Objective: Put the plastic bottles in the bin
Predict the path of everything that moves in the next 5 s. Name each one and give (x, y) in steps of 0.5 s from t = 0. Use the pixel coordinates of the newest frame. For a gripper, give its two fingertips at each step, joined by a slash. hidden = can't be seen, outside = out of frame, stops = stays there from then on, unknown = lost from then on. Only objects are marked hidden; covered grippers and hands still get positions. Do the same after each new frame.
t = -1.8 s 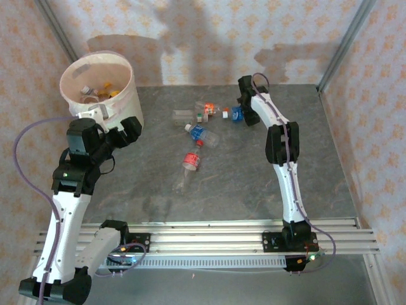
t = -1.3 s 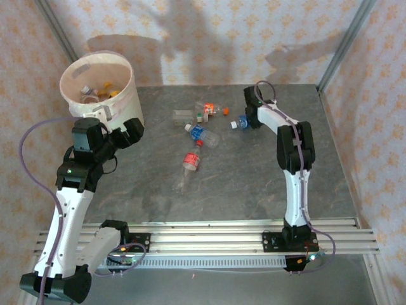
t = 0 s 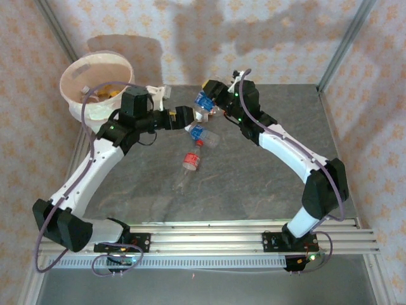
blue-label water bottle: (207, 97) (203, 96) (199, 93) (197, 93) (150, 78) (90, 58) (90, 62) (105, 73) (114, 76) hidden hidden
robot's left gripper: (177, 115)/(194, 113) (191, 108)/(206, 111) (201, 106)/(210, 109) (202, 106)/(208, 108) (150, 88)/(163, 86) (95, 73)/(108, 65) (97, 71)/(105, 60) (97, 85)/(106, 63) (105, 77)/(116, 54) (125, 73)/(138, 55) (123, 80)/(139, 70)
robot's right gripper: (205, 84)/(212, 88) (199, 85)/(204, 90) (196, 86)/(200, 90) (200, 83)/(211, 91) (227, 77)/(244, 87) (227, 84)/(245, 93) (226, 86)/(245, 94) (233, 91)/(251, 99) (231, 93)/(249, 102) (232, 100)/(251, 109) (217, 110)/(237, 118)

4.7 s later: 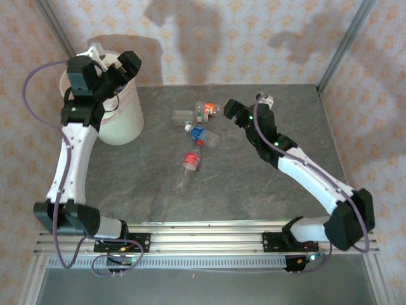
blue-label water bottle: (202, 135) (202, 135) (202, 135) (202, 135) (205, 133) (207, 127) (199, 117) (193, 118) (189, 119) (180, 117) (139, 88)
robot's left gripper: (121, 71)/(136, 56) (126, 89)/(143, 81) (132, 108)/(149, 100) (152, 117)/(168, 107) (156, 125)/(173, 115) (162, 129)/(177, 116) (183, 121)/(196, 110) (184, 122)/(199, 111) (189, 121)/(199, 114) (180, 115)/(190, 109) (125, 73)/(139, 67)
robot's right gripper: (231, 102)/(251, 112) (213, 114)/(234, 115) (210, 137)/(226, 131) (206, 141)/(219, 132) (209, 143)/(217, 136) (213, 136)/(223, 131) (200, 132)/(210, 129) (193, 135)/(202, 131) (191, 136)/(200, 132) (199, 118)/(218, 110) (231, 103)/(256, 107)

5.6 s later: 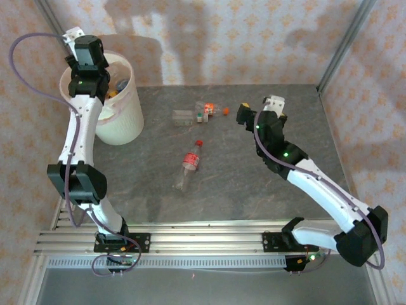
blue-label water bottle: hidden hidden (115, 88) (115, 80) (116, 79) (117, 79) (117, 79) (117, 79) hidden (117, 79) (117, 79)
robot's left gripper: (73, 57)/(87, 50) (64, 56)/(84, 55) (60, 51)/(88, 49) (68, 55)/(95, 50) (87, 57)/(110, 43) (118, 75)/(131, 56) (120, 79)/(132, 60) (121, 74)/(135, 55) (163, 92)/(179, 80) (162, 105)/(180, 93) (161, 116)/(179, 104)
robot's right gripper: (247, 105)/(273, 111) (254, 106)/(279, 114) (256, 108)/(282, 116) (258, 108)/(283, 117) (251, 109)/(274, 118) (250, 109)/(272, 118) (250, 108)/(273, 118) (244, 109)/(266, 117) (218, 114)/(235, 104) (218, 117)/(227, 105) (217, 121)/(225, 108)

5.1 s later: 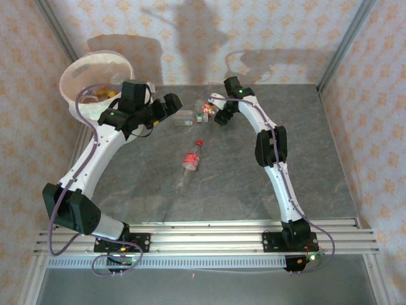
orange-label bottle: (210, 109) (213, 108) (215, 107) (210, 107) (197, 110) (193, 108) (185, 108) hidden hidden hidden (93, 76)
robot's left gripper: (161, 116)/(179, 104) (163, 117)/(180, 105) (166, 124)/(183, 111) (191, 116)/(204, 106) (190, 110)/(206, 103) (195, 107)/(204, 103) (183, 107)/(193, 103) (121, 72)/(136, 67) (64, 67)/(83, 63) (64, 62)/(83, 62) (59, 62)/(86, 60)
robot's right gripper: (217, 121)/(223, 110) (219, 121)/(221, 117) (232, 117)/(236, 114) (215, 127)/(219, 124) (201, 130)/(204, 127) (197, 129)/(205, 122) (203, 121)/(220, 109) (219, 111)/(241, 106) (223, 114)/(247, 110) (225, 114)/(249, 110) (241, 110)/(265, 113)

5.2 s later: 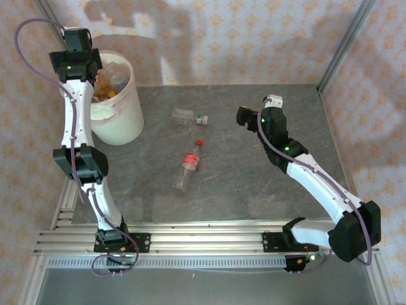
clear bottle with green neck band: (188, 118) (188, 118) (188, 118) (188, 118) (188, 118) (188, 118) (188, 118) (190, 115) (195, 107) (199, 105) (185, 91)
robot's left gripper: (58, 60)/(86, 57) (71, 55)/(99, 46) (133, 89)/(155, 76) (169, 111)/(187, 96) (181, 121)/(195, 105) (177, 123)/(187, 106) (178, 121)/(185, 109) (178, 119)/(185, 111) (184, 103)/(193, 97) (187, 101)/(197, 96) (179, 82)/(192, 77)
robot's right gripper: (244, 108)/(268, 113) (249, 107)/(271, 114) (248, 104)/(269, 112) (250, 107)/(272, 116) (259, 109)/(281, 118) (261, 113)/(284, 121) (262, 114)/(286, 122) (262, 114)/(286, 122) (261, 114)/(285, 122) (248, 116)/(271, 119) (234, 120)/(257, 117)

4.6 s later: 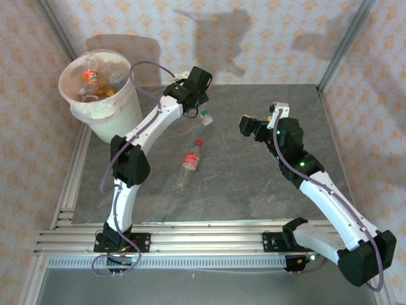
clear bottle with green neck band: (200, 105) (181, 87) (136, 72) (99, 78) (68, 82) (68, 82) (79, 82) (96, 88) stops
robot's left gripper: (188, 100)/(199, 95) (174, 78)/(187, 73) (120, 62)/(134, 55) (63, 72)/(78, 62) (50, 80)/(62, 70) (49, 77)/(61, 68) (60, 77)/(78, 67) (62, 72)/(85, 60) (82, 75)/(103, 62) (100, 73)/(125, 62) (142, 97)/(169, 94)
robot's right gripper: (245, 116)/(268, 118) (233, 121)/(255, 117) (231, 120)/(253, 116) (228, 119)/(250, 115) (227, 118)/(249, 114) (226, 118)/(248, 114) (227, 117)/(250, 113) (226, 118)/(249, 114) (231, 115)/(255, 112) (240, 116)/(264, 118) (244, 125)/(266, 131)

